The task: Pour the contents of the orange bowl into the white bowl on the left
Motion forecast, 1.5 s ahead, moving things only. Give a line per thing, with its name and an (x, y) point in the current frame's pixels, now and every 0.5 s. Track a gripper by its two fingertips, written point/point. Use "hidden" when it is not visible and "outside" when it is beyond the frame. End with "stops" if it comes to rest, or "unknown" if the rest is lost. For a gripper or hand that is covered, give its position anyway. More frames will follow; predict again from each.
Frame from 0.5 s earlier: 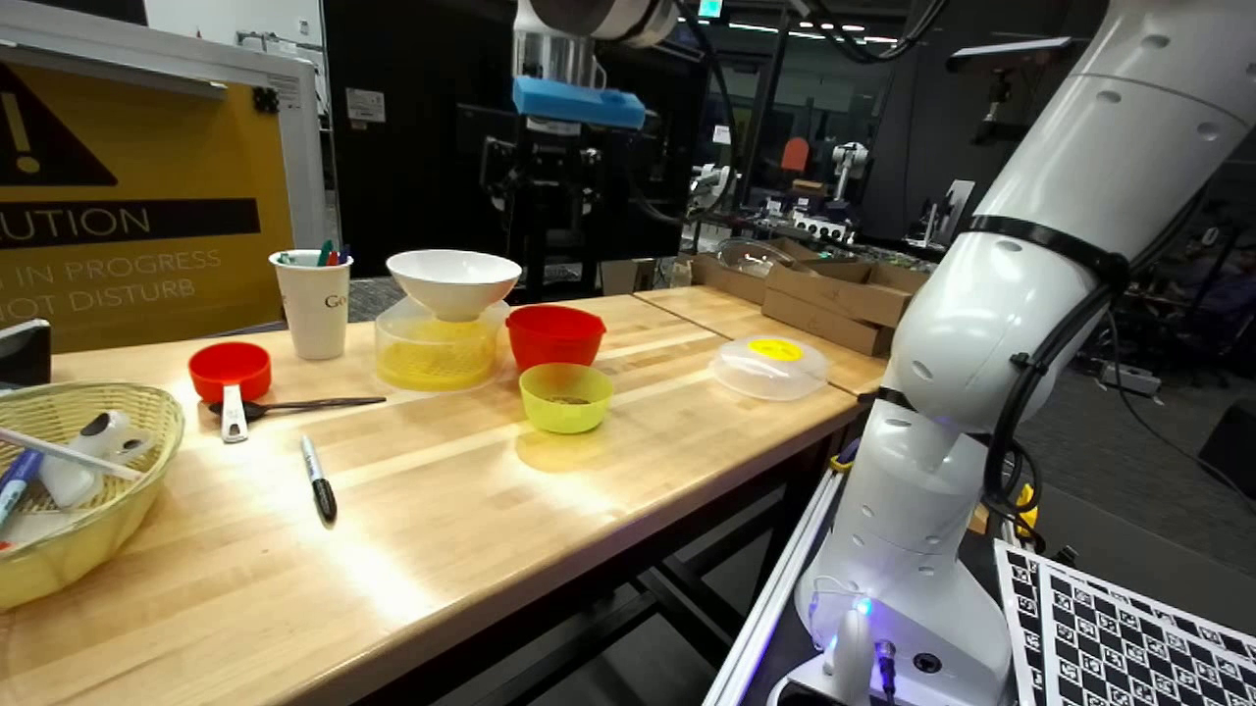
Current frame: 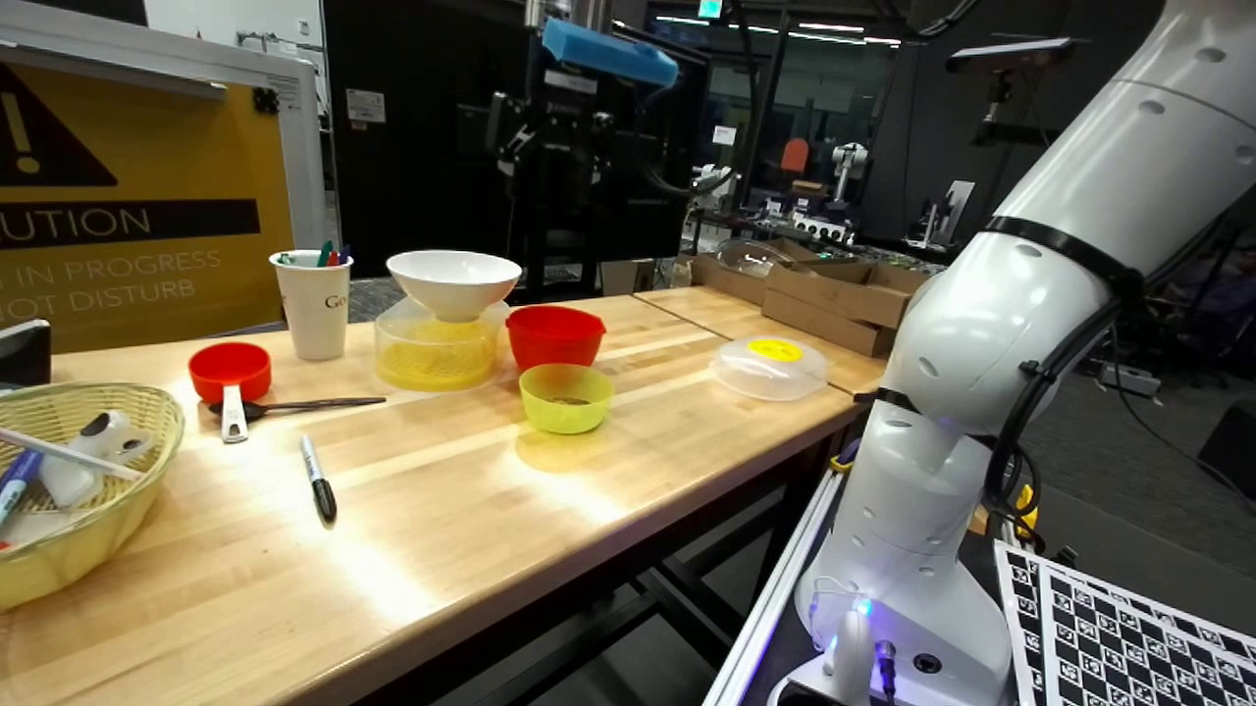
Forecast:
gripper: (579, 202)/(515, 197) (604, 198)/(550, 194) stops

